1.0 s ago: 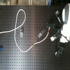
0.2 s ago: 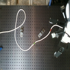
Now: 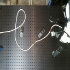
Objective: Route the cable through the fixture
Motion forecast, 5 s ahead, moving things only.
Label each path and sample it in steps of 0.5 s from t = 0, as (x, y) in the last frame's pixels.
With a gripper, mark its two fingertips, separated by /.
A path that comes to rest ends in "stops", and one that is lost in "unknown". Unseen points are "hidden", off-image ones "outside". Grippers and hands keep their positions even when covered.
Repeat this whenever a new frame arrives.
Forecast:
white cable: (27, 31) (27, 30) (28, 30) (27, 30) (27, 31) (26, 31) (26, 31) stops
robot's right gripper: (63, 30)/(63, 29) (64, 30)/(65, 30) (64, 31)/(65, 31) (61, 32)/(62, 32) (59, 33)/(60, 32) (59, 33)/(59, 32) (56, 34)/(57, 33) (56, 33)/(56, 32) (56, 32)/(56, 32) (55, 32)/(56, 31) (55, 31)/(55, 31)

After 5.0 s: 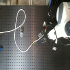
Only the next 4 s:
robot's right gripper: (55, 31)/(55, 31) (55, 28)/(55, 28) (55, 27)/(56, 26) (54, 29)/(54, 28) (55, 30)/(55, 30) (57, 29)/(57, 28) (55, 26)/(56, 25) (55, 29)/(55, 29) (55, 28)/(56, 28)

